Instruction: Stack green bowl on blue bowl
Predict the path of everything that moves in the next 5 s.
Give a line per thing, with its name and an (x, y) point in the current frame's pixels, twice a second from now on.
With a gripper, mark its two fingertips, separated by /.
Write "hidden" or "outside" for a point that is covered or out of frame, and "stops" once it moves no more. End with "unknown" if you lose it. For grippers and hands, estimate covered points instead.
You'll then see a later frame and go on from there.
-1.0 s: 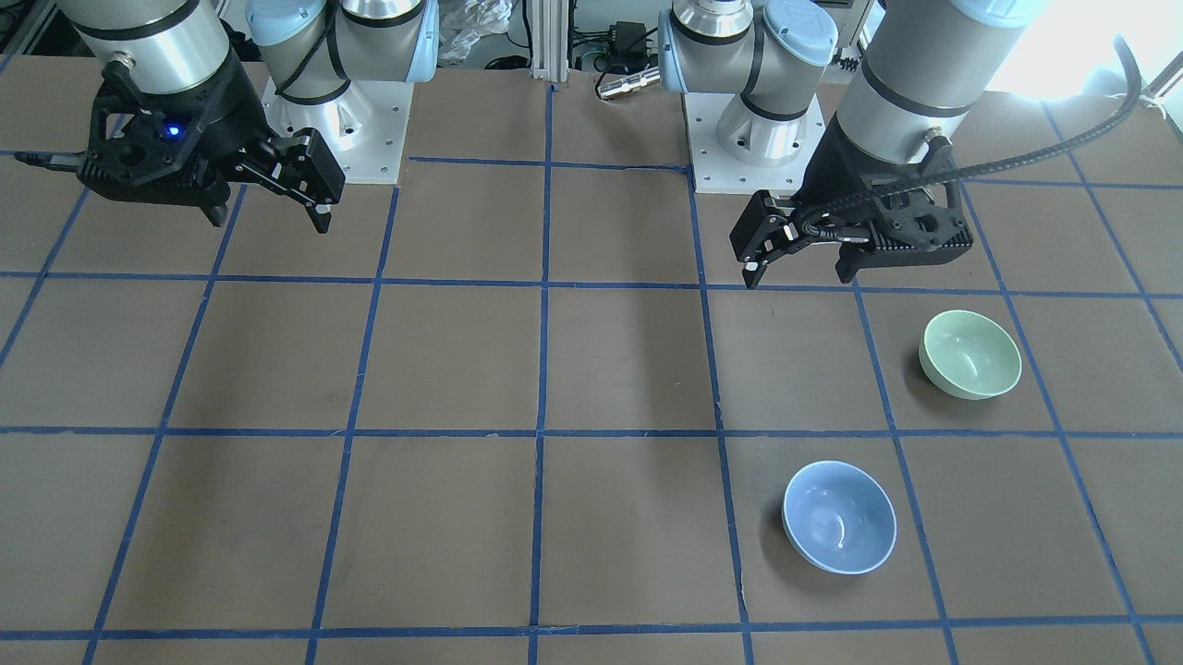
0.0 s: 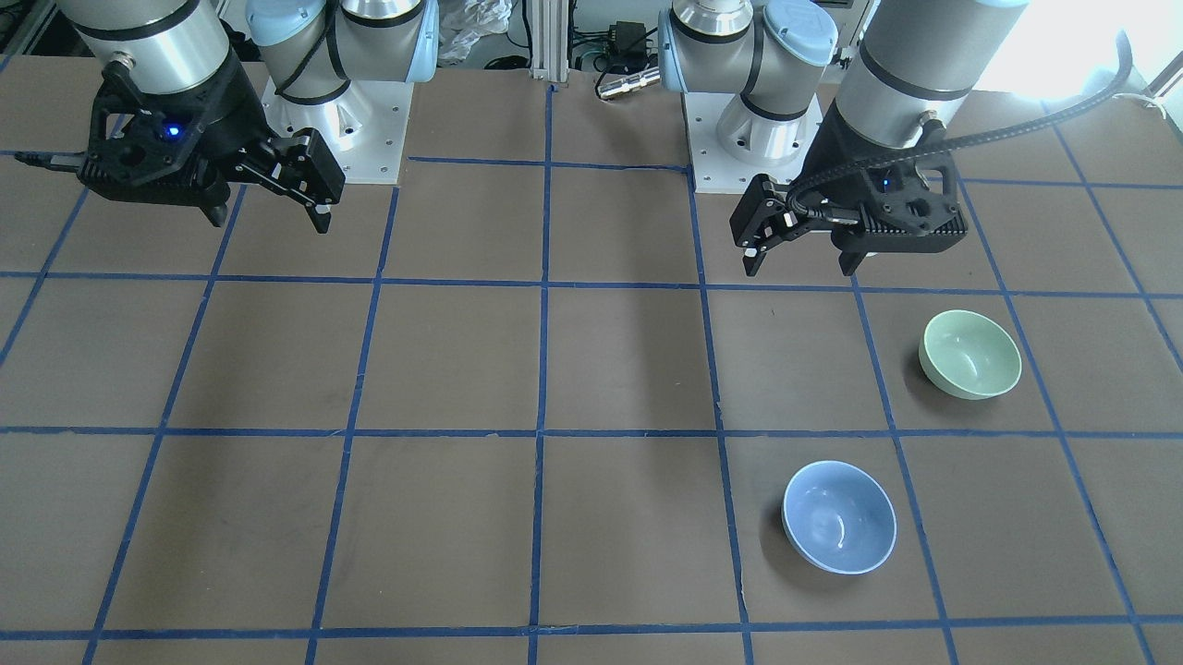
green bowl: (970, 355) (970, 355) (970, 355) (970, 355) (970, 355) (970, 355) (971, 355) (972, 357) (952, 381) (888, 454) (860, 490)
right gripper: (750, 273)/(848, 273) (807, 281)/(901, 281) (864, 289)/(954, 289) (921, 297)/(1006, 297) (949, 317)/(1021, 319) (976, 337)/(1034, 340) (998, 354)/(1042, 357) (1006, 358)/(1030, 360) (992, 381)/(1003, 384) (930, 449)/(941, 452) (901, 479)/(919, 481)

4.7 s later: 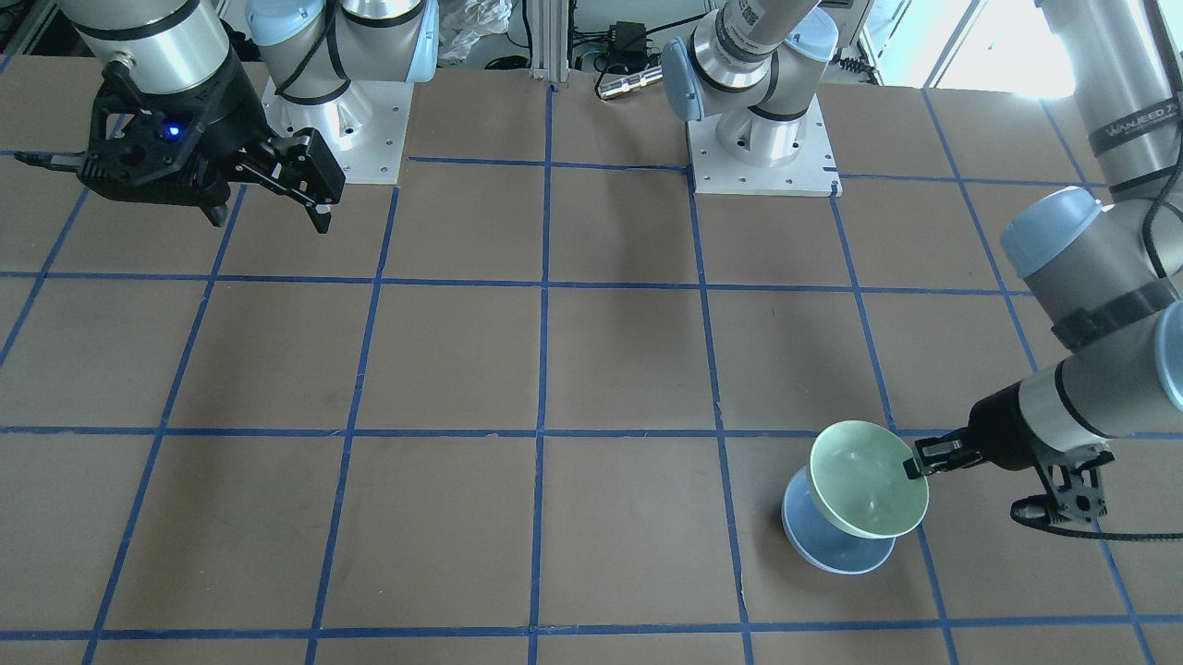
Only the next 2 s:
green bowl: (867, 478) (856, 496) (847, 512) stops
right gripper: (909, 471)/(920, 475) (897, 484)/(919, 484) (882, 489)/(916, 487) (843, 407)/(906, 405) (803, 326)/(896, 324)

